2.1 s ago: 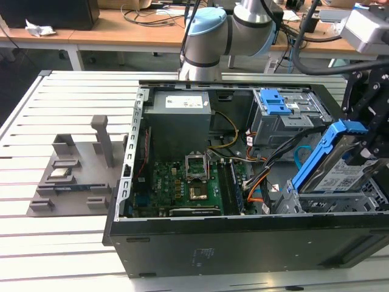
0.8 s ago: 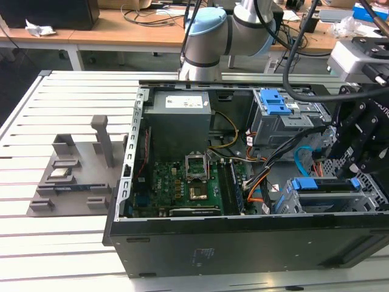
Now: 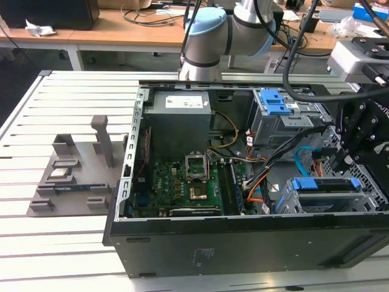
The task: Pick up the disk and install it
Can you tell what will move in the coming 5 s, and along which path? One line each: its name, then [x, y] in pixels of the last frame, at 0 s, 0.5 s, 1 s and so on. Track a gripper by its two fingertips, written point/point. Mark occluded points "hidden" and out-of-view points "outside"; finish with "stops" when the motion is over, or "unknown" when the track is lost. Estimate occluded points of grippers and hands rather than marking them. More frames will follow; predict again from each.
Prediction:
gripper: [342, 165]/[342, 165] [348, 162]/[348, 163] [349, 155]/[349, 156] [340, 145]/[340, 145] [339, 145]/[339, 145] [337, 142]/[340, 148] [332, 142]/[337, 151] [329, 146]/[335, 155] [329, 146]/[335, 155] [331, 149]/[333, 152] [333, 152]/[335, 155]

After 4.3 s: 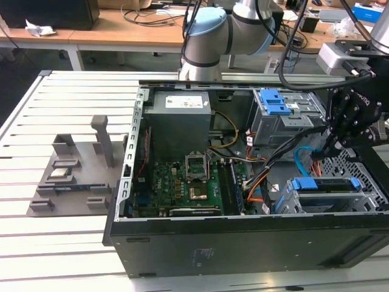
power cable with black connector: [320, 158] [324, 162] [327, 165] [330, 169] [332, 171] stops
gripper: [331, 149]/[333, 152] [331, 149]/[333, 152] [338, 160]/[340, 163] [344, 169]/[346, 173] [344, 172]/[347, 175] [343, 173]/[345, 176] [343, 173]/[345, 177] [342, 175]/[344, 178] [342, 175]/[344, 179] [342, 171]/[347, 179] [348, 162]/[350, 165]

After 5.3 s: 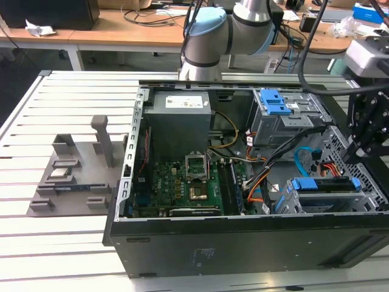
gripper: [352, 158]/[353, 158] [359, 150]/[359, 150] [359, 150]/[359, 150] [356, 145]/[363, 155] [353, 142]/[362, 155] [335, 142]/[343, 154] [320, 145]/[327, 157] [315, 147]/[322, 159] [315, 147]/[322, 159] [317, 152]/[319, 155] [318, 154]/[320, 157]

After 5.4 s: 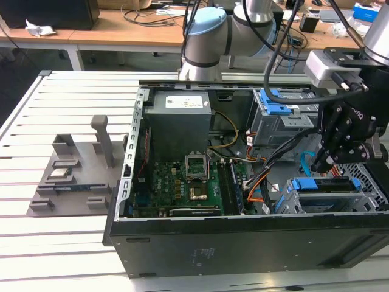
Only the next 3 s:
gripper: [322, 162]/[323, 165] [328, 167]/[330, 170] [331, 171]/[332, 174] [331, 173]/[333, 176] [331, 176]/[332, 179] [330, 174]/[333, 181] [333, 167]/[337, 173]

